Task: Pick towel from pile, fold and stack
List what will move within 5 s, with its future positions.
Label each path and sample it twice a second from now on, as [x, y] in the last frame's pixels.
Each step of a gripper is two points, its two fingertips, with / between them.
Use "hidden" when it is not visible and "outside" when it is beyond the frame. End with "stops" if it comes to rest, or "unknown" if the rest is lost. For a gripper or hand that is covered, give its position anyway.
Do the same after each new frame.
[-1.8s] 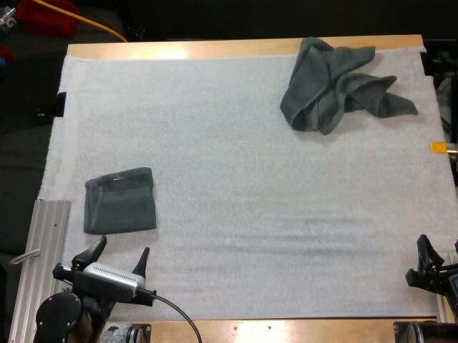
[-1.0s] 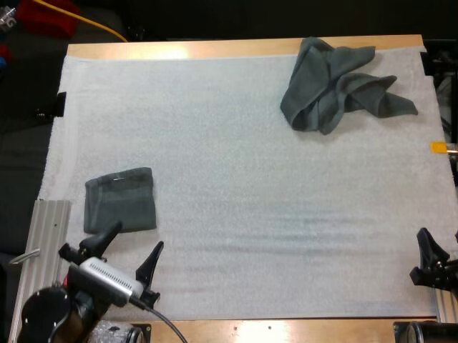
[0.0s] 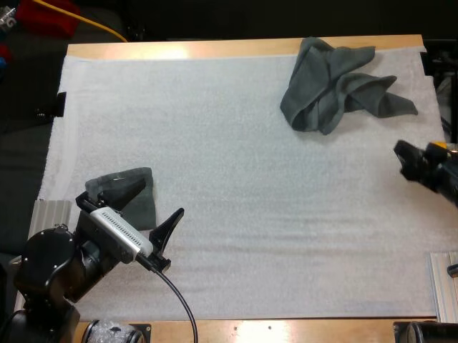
dark gray towel: [355, 100] [355, 100] [355, 100] [355, 100] [355, 99] [353, 86] [370, 72] [383, 113] [356, 153] [319, 190] [283, 226]
robot's left gripper: [146, 186]/[180, 208] [146, 186]/[179, 208] [146, 186]/[180, 209] [147, 192]/[180, 214] [147, 193]/[180, 214] [147, 193]/[180, 214] [147, 193]/[180, 214] [147, 193]/[180, 214] [148, 197]/[180, 217] [148, 200]/[180, 219] [148, 201]/[180, 220]
robot's right gripper: [401, 146]/[434, 139] [365, 106]/[395, 105] [348, 97]/[376, 99] [338, 99]/[363, 102] [336, 103]/[344, 105] [347, 74]/[349, 74] [373, 54]/[375, 53] [389, 102]/[390, 101] [357, 161]/[359, 160] [310, 201]/[311, 200] [242, 218]/[253, 211]

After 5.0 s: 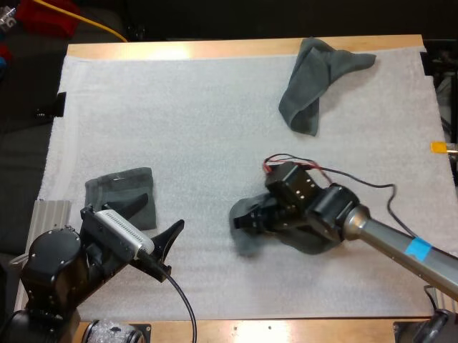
dark gray towel: [283, 226] [270, 234] [270, 234] [270, 234] [270, 233] [270, 231] [268, 218] [243, 171] [220, 156] [218, 191] [244, 206]
robot's right gripper: [242, 218]/[253, 211] [216, 219]/[238, 201] [268, 185]/[298, 178] [264, 199]/[293, 197] [248, 209]/[274, 209] [252, 205]/[260, 205] [250, 189]/[251, 189] [228, 131]/[229, 130] [218, 110]/[219, 110] [202, 164]/[202, 164] [267, 190]/[267, 190]

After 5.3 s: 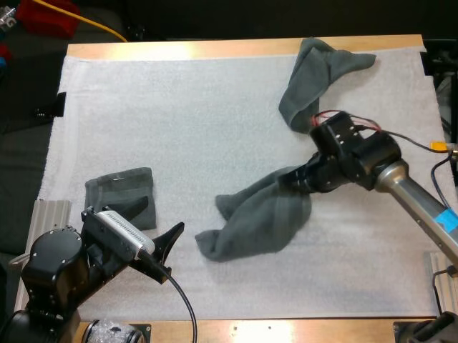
dark gray towel: [260, 215] [263, 207] [264, 197] [264, 193] [266, 194] [266, 194] [266, 194] [266, 194] [266, 194] [265, 195] [262, 195]
robot's left gripper: [149, 204]/[181, 222] [149, 204]/[181, 222] [149, 204]/[181, 222] [149, 204]/[181, 222] [149, 204]/[181, 222] [149, 211]/[181, 229] [149, 227]/[180, 243] stops
robot's right gripper: [302, 179]/[303, 178] [299, 160]/[299, 160] [284, 138]/[289, 135] [265, 132]/[296, 118] [280, 150]/[312, 133] [260, 195]/[288, 170] [246, 228]/[264, 197] [250, 227]/[265, 204] [257, 214]/[259, 212] [241, 235]/[257, 211] [255, 218]/[256, 217]

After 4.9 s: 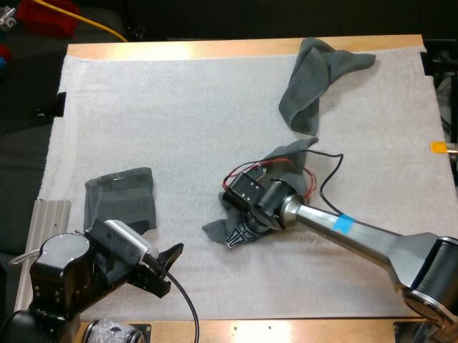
dark gray towel: [263, 196] [259, 190] [247, 195] [235, 201] [223, 206] [266, 180] [290, 167] [303, 166] stops
robot's right gripper: [252, 222]/[257, 215] [251, 201]/[251, 201] [233, 156]/[234, 155] [213, 158]/[213, 158] [237, 188]/[238, 187] [307, 153]/[308, 153] [330, 150]/[331, 149] [329, 160]/[354, 136] [318, 169]/[348, 149] [310, 190]/[342, 179] [302, 199]/[333, 197]

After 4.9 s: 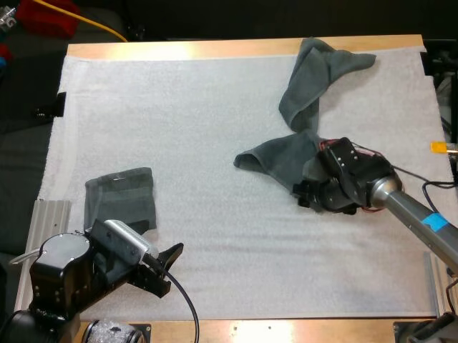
dark gray towel: [303, 166] [303, 166] [303, 166] [303, 166] [297, 173] [282, 204] [278, 210] [277, 213] stops
robot's left gripper: [149, 227]/[180, 243] [149, 227]/[180, 243] [149, 227]/[180, 243] [149, 227]/[180, 243] [149, 227]/[180, 243] [149, 227]/[180, 243] [149, 227]/[180, 243] [149, 227]/[180, 243] [149, 227]/[180, 243] [149, 227]/[180, 243] [150, 238]/[181, 253]
robot's right gripper: [304, 201]/[335, 198] [298, 196]/[329, 199] [303, 197]/[334, 200] [315, 199]/[318, 199] [290, 207]/[291, 207] [254, 248]/[255, 247] [236, 258]/[251, 249] [246, 243]/[275, 224] [253, 233]/[279, 212] [252, 239]/[276, 218] [256, 240]/[273, 226]

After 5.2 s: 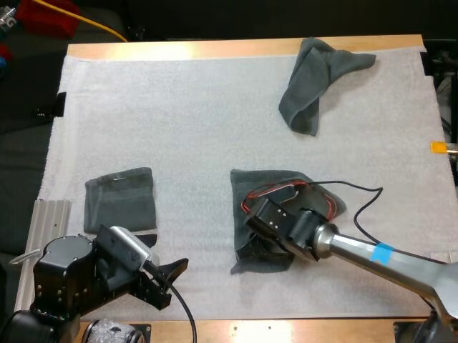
dark gray towel: [276, 215] [277, 216] [279, 221] [283, 228] [287, 232] [291, 236] [295, 239] stops
robot's left gripper: [157, 241]/[185, 258] [164, 246]/[190, 264] [177, 253]/[201, 269] [213, 259]/[233, 278] [220, 265]/[240, 286] [219, 261]/[239, 284] [229, 273]/[247, 300] [231, 277]/[251, 302] stops
robot's right gripper: [257, 242]/[271, 230] [272, 240]/[272, 239] [300, 239]/[300, 238] [337, 251]/[337, 251] [355, 264]/[355, 264] [355, 284]/[371, 250] [361, 300]/[384, 271] [359, 295]/[383, 277] [359, 280]/[387, 278] [361, 275]/[389, 278] [360, 278]/[384, 281]

